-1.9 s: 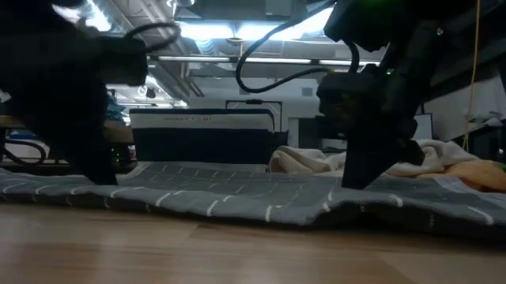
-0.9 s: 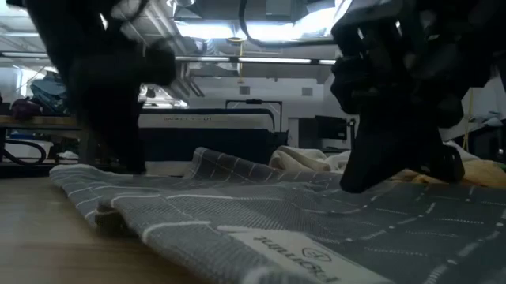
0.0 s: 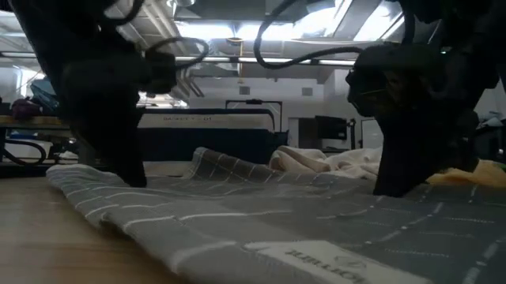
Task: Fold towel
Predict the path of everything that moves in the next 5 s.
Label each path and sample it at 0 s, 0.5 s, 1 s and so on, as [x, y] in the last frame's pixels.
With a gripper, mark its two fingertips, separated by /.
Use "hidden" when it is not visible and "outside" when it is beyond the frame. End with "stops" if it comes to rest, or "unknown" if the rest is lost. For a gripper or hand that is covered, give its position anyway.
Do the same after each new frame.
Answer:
gray checked towel: [310, 221] [314, 221] [318, 221] [320, 221] [320, 221] [320, 221] [320, 221] [320, 221] [320, 221] [322, 221] [325, 220]
left gripper: [141, 188]/[133, 184] [147, 177]/[139, 173] [153, 167]/[145, 163] [167, 139]/[159, 136] [205, 87]/[195, 88] [248, 83]/[230, 74] [137, 146]/[231, 121] [148, 239]/[241, 179] [108, 276]/[229, 204] [120, 282]/[234, 212] [180, 282]/[254, 217]
right gripper: [381, 196]/[394, 196] [418, 197]/[409, 198] [454, 197]/[425, 201] [477, 174]/[431, 181] outside outside outside outside outside outside outside

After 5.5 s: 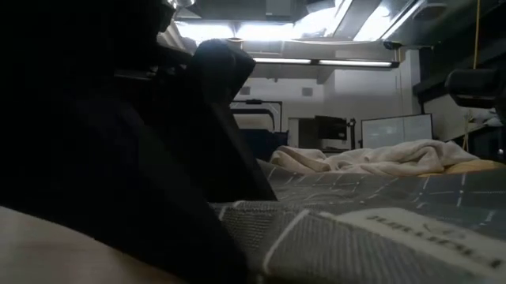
gray checked towel: [328, 219] [352, 191] [336, 167] [332, 166] [326, 166] [340, 166] [340, 166] [340, 166] [341, 166] [320, 155] [285, 137]
left gripper: [241, 282]/[275, 221] [273, 256]/[281, 243] [183, 282]/[195, 259] [186, 282]/[198, 260] [176, 282]/[190, 254] [198, 268]/[211, 245] [199, 270]/[213, 247] [199, 271]/[213, 248] [201, 271]/[215, 248] outside outside

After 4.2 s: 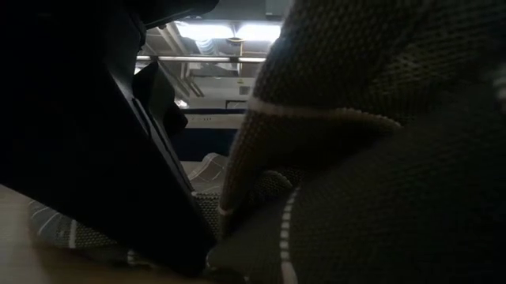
gray checked towel: [342, 166] [306, 148] [271, 130] [255, 117] [256, 111] [257, 115] [257, 135] [287, 197] [296, 215] stops
left gripper: [202, 271]/[216, 248] outside outside outside outside outside [194, 51]/[207, 39] [78, 173]/[111, 154] [256, 140]/[215, 182] [118, 166]/[145, 190] [14, 162]/[65, 151]

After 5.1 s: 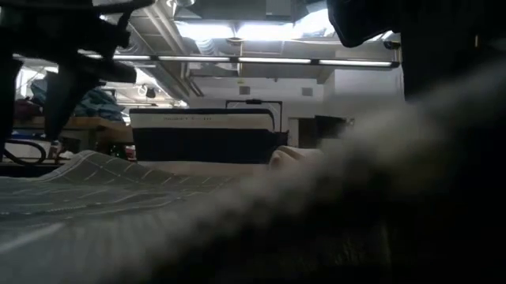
gray checked towel: [296, 215] [278, 220] [259, 226] [259, 227] [257, 226] [255, 227] [253, 226] [261, 188] [275, 143] [247, 90] [226, 61]
left gripper: [0, 158]/[51, 140] [2, 169]/[53, 159] [5, 180]/[54, 177] [0, 181]/[47, 180] [5, 181]/[54, 178] [3, 181]/[41, 178] [14, 184]/[21, 183] [38, 119]/[44, 118] [71, 84]/[76, 81] outside outside

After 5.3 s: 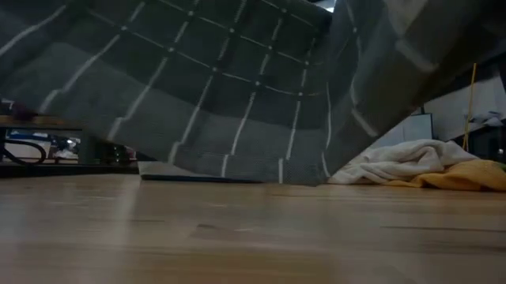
gray checked towel: [245, 69] [249, 73] [281, 69] [290, 78] [262, 106] [295, 142] [279, 157] [212, 148] [165, 140] [145, 148] [130, 150]
right gripper: outside outside outside outside outside outside outside outside [171, 0]/[178, 6] [152, 26]/[158, 37] [118, 37]/[135, 56]

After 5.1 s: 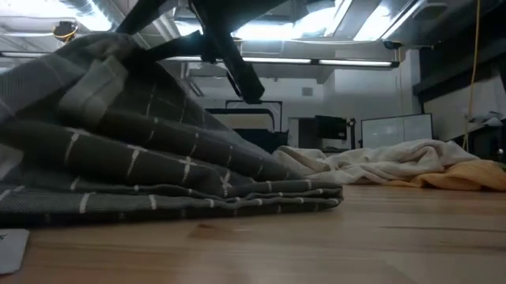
gray checked towel: [126, 150] [138, 181] [138, 181] [138, 181] [138, 181] [138, 181] [138, 181] [107, 181] [71, 177] [49, 174] [44, 172]
left gripper: outside outside outside outside outside [201, 101]/[190, 101] [225, 170]/[213, 166] [174, 169]/[161, 164] [144, 174]/[120, 169] [111, 177]/[82, 170] [92, 150]/[78, 142]
right gripper: [111, 38]/[131, 58] [81, 26]/[123, 87] [119, 7]/[140, 50] [145, 30]/[179, 73] [251, 96]/[259, 109] [372, 36]/[368, 39] [417, 24]/[413, 26] [430, 28]/[424, 30] [434, 31]/[427, 32] stops

